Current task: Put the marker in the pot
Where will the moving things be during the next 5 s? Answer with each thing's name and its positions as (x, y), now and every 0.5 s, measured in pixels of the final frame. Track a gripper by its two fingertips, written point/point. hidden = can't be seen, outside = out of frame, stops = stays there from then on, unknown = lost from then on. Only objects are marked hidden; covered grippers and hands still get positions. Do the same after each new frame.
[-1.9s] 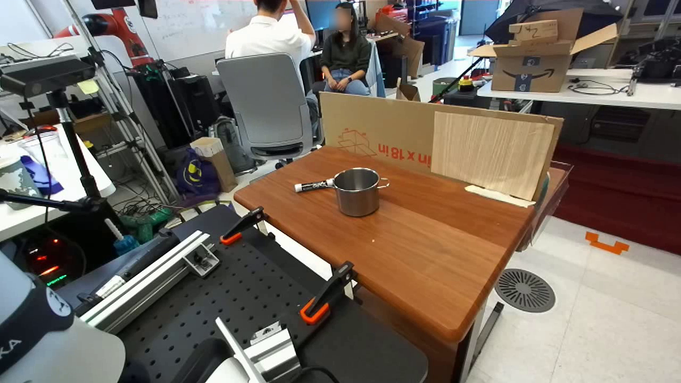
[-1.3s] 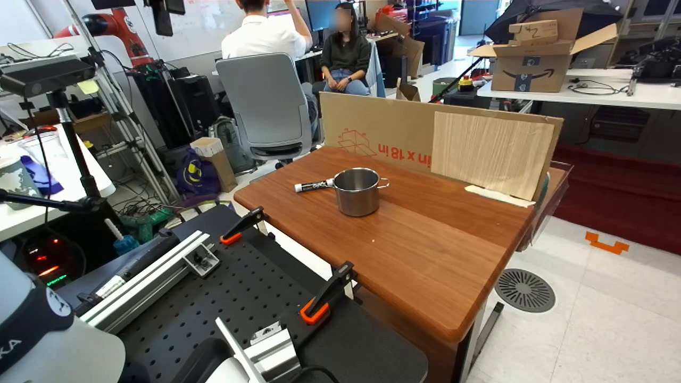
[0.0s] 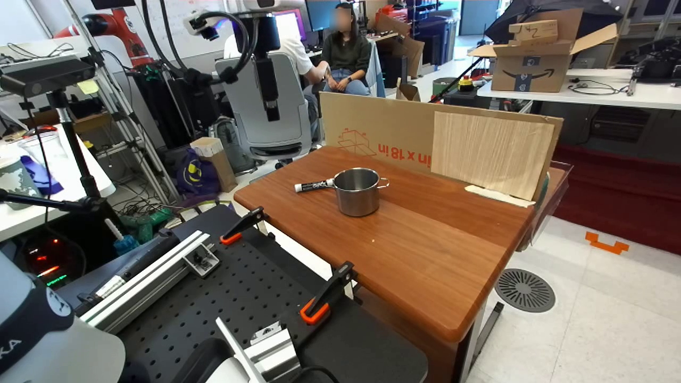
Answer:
black and white marker: (319, 185) (319, 185) (319, 185) (319, 185) (319, 185) (319, 184) (320, 181) (320, 180) (301, 164) (310, 138) (319, 116)
gripper: (275, 119)/(271, 110) (287, 143)/(287, 128) (308, 159)/(309, 141) (316, 172)/(318, 155) (323, 184)/(327, 167) (328, 188)/(331, 174) (333, 183)/(334, 178) (333, 182)/(333, 179) (319, 165)/(318, 163) (321, 130)/(321, 128) (336, 108)/(337, 107)

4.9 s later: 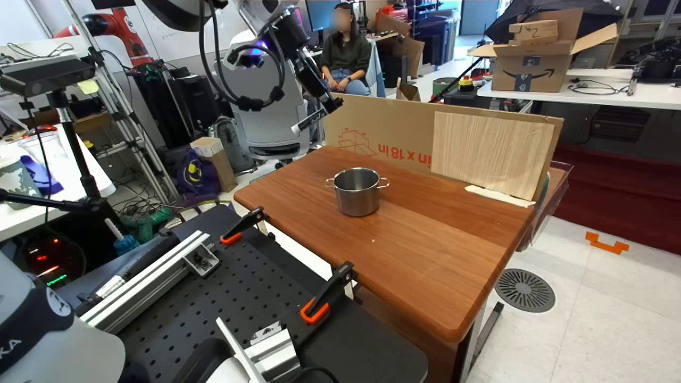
black and white marker: (317, 115) (333, 123) (348, 131) (361, 141) (366, 155) (364, 169) (368, 175) (367, 179) stops
gripper: (334, 110)/(334, 108) (356, 105)/(356, 104) (372, 112)/(372, 110) (377, 130)/(378, 128) (383, 145)/(384, 143) (380, 160)/(381, 158) (384, 167)/(385, 166) (383, 167)/(386, 162) (377, 165)/(383, 156) (374, 164)/(378, 157) (343, 158)/(341, 157)

